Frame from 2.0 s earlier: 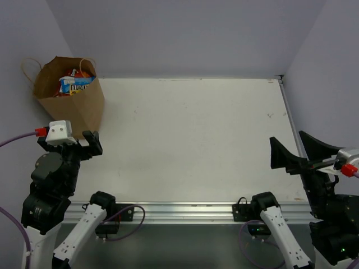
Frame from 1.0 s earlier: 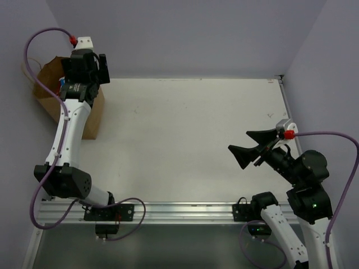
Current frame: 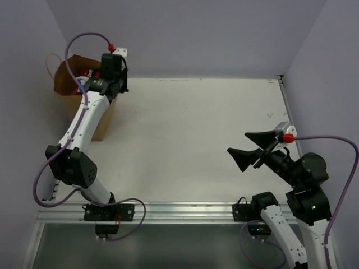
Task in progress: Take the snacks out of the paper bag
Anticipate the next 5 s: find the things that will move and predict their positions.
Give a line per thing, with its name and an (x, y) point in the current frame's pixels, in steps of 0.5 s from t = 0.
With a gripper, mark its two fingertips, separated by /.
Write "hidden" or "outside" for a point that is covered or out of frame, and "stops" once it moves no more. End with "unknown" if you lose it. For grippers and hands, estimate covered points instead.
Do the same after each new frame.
brown paper bag: (86, 97) (134, 109) (149, 114) (149, 114) (149, 114) (146, 110) (145, 112) stops
yellow M&M's packet: hidden hidden (163, 113) (163, 113) (163, 113) (159, 113) (161, 118) (162, 121) (163, 123) (183, 98) (220, 97)
blue snack bar: (91, 85) hidden (158, 104) (158, 104) (158, 104) (157, 102) (158, 108) (156, 113) stops
red Doritos bag: (89, 85) (137, 97) (154, 103) (154, 103) (154, 103) (152, 101) (150, 104) (150, 108) (150, 110) (151, 106) (151, 106)
robot's left gripper: (122, 86)/(122, 86) (176, 104)/(176, 104) (148, 81)/(170, 84) (109, 89)/(125, 88) (125, 91)/(125, 91) (125, 78)/(125, 78) (130, 84)/(130, 84) (129, 85)/(129, 85) (129, 86)/(129, 86) (130, 87)/(130, 87) (131, 89)/(131, 89)
robot's right gripper: (228, 147)/(245, 133) (229, 148)/(246, 133) (230, 149)/(247, 133) (230, 149)/(246, 134) (228, 148)/(244, 133) (219, 132)/(235, 119) (168, 116)/(184, 102) (152, 124)/(164, 112) (158, 129)/(160, 126) (174, 99)/(175, 98) (216, 97)/(218, 97)

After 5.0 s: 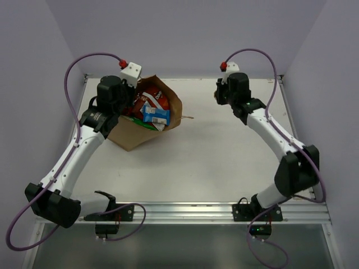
brown paper bag: (145, 114) (145, 114) (144, 115) (143, 115) (143, 116) (145, 117) (145, 117) (144, 119) (141, 121) stops
yellow M&M's packet: (219, 95) (224, 123) (224, 127) hidden hidden (224, 127) stops
blue snack bar: (156, 115) (157, 115) (156, 116) (155, 117) (162, 111) (212, 81) (243, 118) (245, 123) stops
red Doritos bag: (151, 106) (152, 106) (151, 108) (151, 109) (151, 110) (153, 113) (153, 113) (153, 115) (155, 120) (158, 120) (160, 112)
green chips bag: (140, 125) (140, 125) (139, 126) (139, 126) (138, 126) (137, 128) (137, 129) (137, 130) (135, 134) stops
robot's left gripper: (131, 89)/(131, 89) (132, 91)/(132, 91) (132, 93)/(132, 93) (133, 93)/(133, 93) (133, 93)/(133, 93) (132, 93)/(132, 93) (132, 94)/(132, 94) (133, 95)/(133, 95) (131, 96)/(131, 96) stops
robot's right gripper: (216, 94)/(218, 94) (202, 110)/(217, 108) (156, 105)/(169, 91) (145, 124)/(155, 110) (153, 114)/(153, 114) (206, 78)/(206, 78) (239, 112)/(242, 113) (186, 96)/(206, 94) (134, 113)/(155, 106) (142, 116)/(156, 113) (163, 119)/(163, 118)

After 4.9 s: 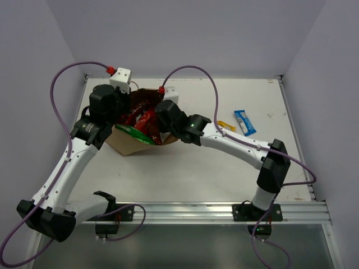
red Doritos bag: (163, 118) (154, 96) (187, 76) (196, 110) (188, 137) stops
small red candy bag: (148, 124) (147, 122) (145, 120) (147, 122) (149, 123) (149, 123) (150, 123) (151, 118) (180, 88) (202, 75) (203, 90)
robot's right gripper: (160, 121)/(161, 121) (154, 100)/(154, 100) (186, 68)/(187, 68) (201, 121)/(201, 120) (185, 107)/(202, 103) (148, 114)/(166, 114) (141, 118)/(157, 122) (150, 120)/(150, 120) (168, 91)/(168, 91) (213, 62)/(214, 62) (195, 95)/(199, 96)

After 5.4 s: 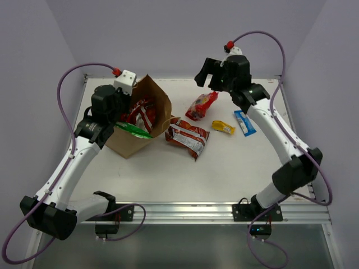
brown paper bag: (138, 118) (141, 119) (142, 121) (142, 122) (143, 122) (144, 123) (143, 123) (141, 123) (138, 124) (134, 122) (131, 117)
yellow M&M's packet: (223, 127) hidden hidden (231, 129) (231, 129) (231, 129) (231, 129) hidden (231, 129) (231, 129) hidden
small red candy bag: (201, 106) (210, 118) stops
red Doritos bag: (140, 116) (144, 119) (146, 121) (148, 122) (148, 122) (150, 121) (151, 117) (151, 108) (158, 92) (213, 73) (223, 136)
red snack pouch with blue logo: (133, 118) (136, 120) (137, 121) (138, 122) (139, 122) (139, 121) (140, 121) (139, 121) (136, 120) (133, 114) (131, 111)
robot's left gripper: (129, 95)/(129, 95) (132, 95)/(132, 95) (135, 96)/(135, 96) (134, 96)/(134, 96) (134, 97)/(134, 97) (132, 98)/(132, 98) (127, 97)/(127, 97) (123, 99)/(123, 99) (114, 99)/(114, 99) (104, 98)/(104, 98) (104, 87)/(104, 87)
robot's right gripper: (195, 78)/(214, 82) (147, 95)/(164, 96) (141, 112)/(154, 115) (144, 116)/(152, 118) (144, 113)/(153, 116) (145, 111)/(148, 111) (152, 107)/(152, 107) (150, 93)/(150, 92) (155, 66)/(155, 66) (222, 59)/(222, 59) (222, 137)/(223, 137)

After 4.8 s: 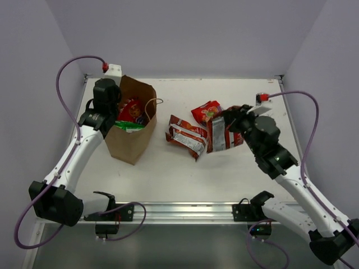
brown paper bag: (131, 120) (131, 112) (133, 114) (134, 117) (136, 119) (138, 120) (142, 123) stops
red Doritos bag: (226, 131) (218, 147) (230, 152) (233, 167) (234, 177) stops
red snack pouch with blue logo: (131, 113) (131, 108) (131, 110) (133, 113) (135, 116) (137, 119) (141, 120) (143, 122) (143, 122) (143, 122) (148, 112)
green chips bag: (128, 127) (128, 123) (127, 123) (127, 126) (128, 130) (132, 131) (138, 135) stops
robot's left gripper: (104, 92)/(104, 92) (110, 84)/(110, 84) (113, 88)/(113, 88) (115, 92)/(115, 92) (118, 94)/(118, 94) (119, 86)/(119, 86) (132, 96)/(132, 96) (133, 97)/(133, 97) (134, 97)/(134, 97) (131, 97)/(131, 97) (125, 98)/(125, 98)
robot's right gripper: (223, 111)/(224, 111) (229, 141)/(230, 141) (240, 150)/(247, 157) (234, 129)/(249, 133) (154, 88)/(169, 84) (140, 130)/(153, 126) (142, 126)/(159, 125) (143, 111)/(160, 116) (142, 112)/(156, 117) (145, 115)/(145, 115) (144, 99)/(144, 99)

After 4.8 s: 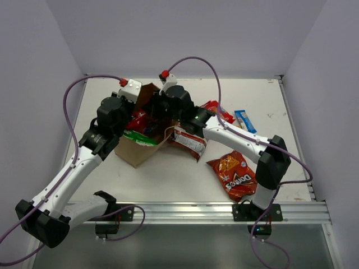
brown paper bag: (143, 124) (141, 123) (138, 119) (139, 118) (140, 117) (142, 115) (146, 112) (148, 111) (149, 114) (146, 110) (139, 108)
red snack pouch with blue logo: (145, 118) (152, 102) (215, 55) (233, 69) (240, 90) (242, 94) stops
green chips bag: (138, 138) (135, 130) (133, 125) (134, 124) (135, 124) (137, 123) (138, 124) (137, 126) (138, 124) (142, 120) (151, 98)
robot's left gripper: (127, 97)/(127, 97) (117, 97)/(117, 97) (113, 98)/(113, 98) (114, 96)/(114, 96) (116, 96)/(116, 96) (118, 93)/(118, 93) (124, 85)/(124, 85) (129, 85)/(129, 85) (131, 87)/(131, 87) (126, 88)/(126, 88) (117, 90)/(117, 90)
robot's right gripper: (142, 107)/(142, 107) (154, 87)/(154, 87) (217, 26)/(217, 25) (254, 47)/(254, 47) (250, 81)/(252, 83) (256, 61)/(271, 74) (185, 82)/(203, 75) (136, 137)/(148, 124) (132, 137)/(145, 123) (140, 128)/(144, 124) (159, 108)/(164, 102)

